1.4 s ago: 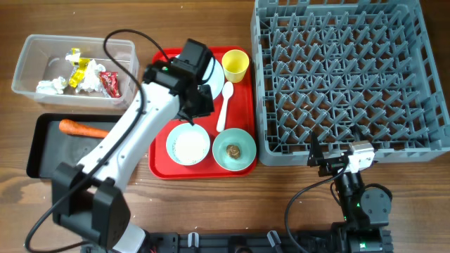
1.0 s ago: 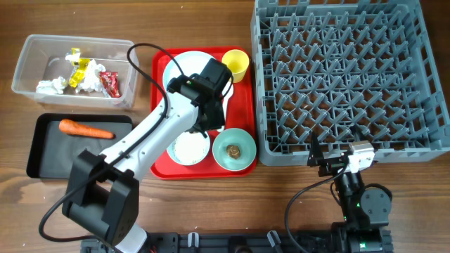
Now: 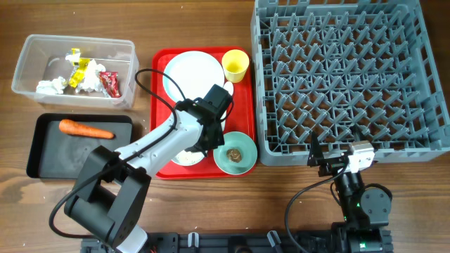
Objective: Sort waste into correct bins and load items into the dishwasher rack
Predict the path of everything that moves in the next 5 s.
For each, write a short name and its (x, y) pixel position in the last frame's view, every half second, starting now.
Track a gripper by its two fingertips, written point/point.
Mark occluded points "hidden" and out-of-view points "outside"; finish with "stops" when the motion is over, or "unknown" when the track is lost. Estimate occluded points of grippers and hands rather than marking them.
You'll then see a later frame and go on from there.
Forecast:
light blue bowl: (188, 144) (183, 143) (179, 141) (160, 140) (119, 138) (79, 136) (75, 137) (71, 139) (71, 141) (72, 141) (76, 136)
white rice: (189, 145) (185, 144) (180, 143) (161, 142) (119, 140) (77, 138) (81, 149) (84, 159) (84, 163) stops
robot's left gripper: (204, 144)/(209, 143) (197, 144)/(197, 144) (195, 143)/(195, 143) (177, 123)/(177, 123) (112, 120)/(112, 120) (95, 120)/(95, 120) (86, 128)/(86, 128) (82, 133)/(82, 133) (67, 139)/(67, 139) stops

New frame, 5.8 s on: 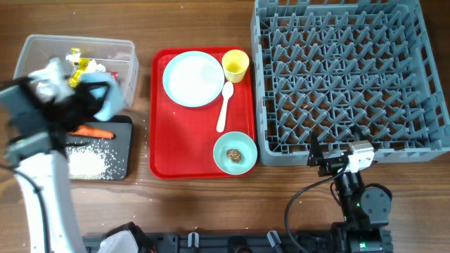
light blue bowl: (101, 96) (174, 122) (175, 137) (176, 143) stops
robot's left gripper: (110, 85)/(110, 85) (192, 118)/(192, 118) (195, 143)/(197, 143) (190, 124)/(209, 125) (213, 121)/(233, 125) (233, 142)/(246, 147) (228, 142)/(242, 146) (224, 151)/(241, 155) (229, 152)/(236, 154) (197, 131)/(205, 131) (82, 129)/(89, 123)

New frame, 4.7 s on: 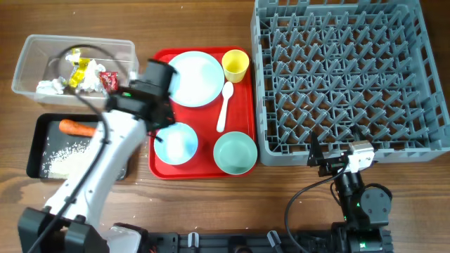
robot's left gripper: (148, 119)/(157, 117) (62, 145)/(69, 136) (66, 151)/(80, 129) (162, 122)/(188, 112) (208, 118)/(233, 115) (214, 104)/(234, 101) (213, 101)/(233, 99) (164, 101)/(185, 94) (163, 98)/(183, 90) (167, 96)/(186, 88) (173, 96)/(186, 91)

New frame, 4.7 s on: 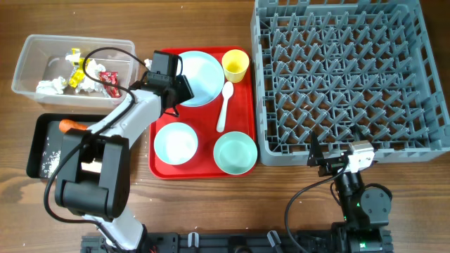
light blue plate: (193, 79) (196, 76) (199, 76) (203, 86) (203, 86) (200, 87) (190, 85) (199, 71) (203, 78) (206, 80) (215, 87)
robot's left gripper: (171, 95)/(187, 89) (174, 97)/(185, 92) (179, 95)/(179, 95) (171, 100)/(171, 100) (160, 92)/(174, 85) (173, 103)/(174, 103) (154, 84)/(154, 84) (163, 82)/(163, 82) (165, 84)/(165, 84) (169, 86)/(169, 86) (181, 91)/(181, 91)
robot's right gripper: (314, 132)/(352, 127) (314, 132)/(352, 127) (314, 132)/(352, 127) (313, 133)/(351, 127) (313, 133)/(351, 127) (313, 133)/(351, 127) (313, 133)/(351, 127) (313, 133)/(351, 127) (312, 130)/(350, 118) (285, 89)/(304, 79) (250, 87)/(265, 77)

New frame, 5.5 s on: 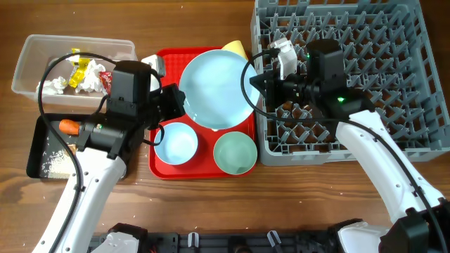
light blue plate: (219, 89) (233, 76) (320, 40) (368, 41) (368, 67) stops
robot's left gripper: (181, 95)/(182, 94) (171, 87)/(192, 82) (161, 101)/(183, 94) (156, 106)/(177, 99) (154, 106)/(178, 98) (154, 104)/(178, 96) (184, 47)/(205, 44) (202, 50)/(213, 50) (212, 38)/(219, 39) (212, 40)/(219, 40) (216, 52)/(222, 52)
robot's right gripper: (251, 80)/(252, 80) (259, 71)/(259, 71) (368, 40)/(368, 40) (386, 47)/(387, 47) (350, 55)/(372, 49) (329, 52)/(361, 44) (283, 74)/(311, 71) (282, 79)/(310, 76) stops

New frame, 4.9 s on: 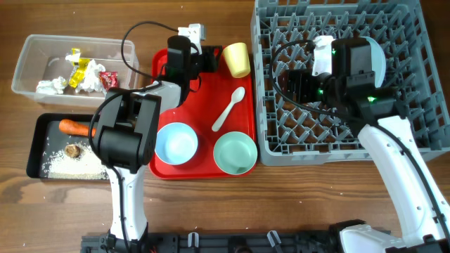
yellow cup: (237, 60) (237, 60) (238, 60) (239, 71) (240, 81) (240, 87) (241, 89) (241, 89) (224, 104) (199, 121) (199, 121)
white spoon: (229, 109) (229, 109) (229, 109) (229, 112) (230, 116) (228, 121) stops
robot's left gripper: (216, 48)/(222, 48) (212, 36)/(219, 37) (220, 38)/(226, 40) (222, 54)/(228, 55) (225, 62)/(231, 64) (221, 63)/(227, 65) (233, 68)/(237, 68) (251, 76)/(254, 76) (246, 89)/(247, 89) (187, 75)/(198, 73) (171, 99)/(182, 102)
robot's right gripper: (279, 79)/(312, 76) (279, 81)/(312, 78) (279, 78)/(312, 75) (279, 78)/(312, 75) (279, 82)/(312, 80) (273, 89)/(304, 84) (263, 95)/(293, 87) (274, 90)/(309, 88) (275, 90)/(310, 88) (276, 92)/(311, 90) (277, 96)/(312, 94)

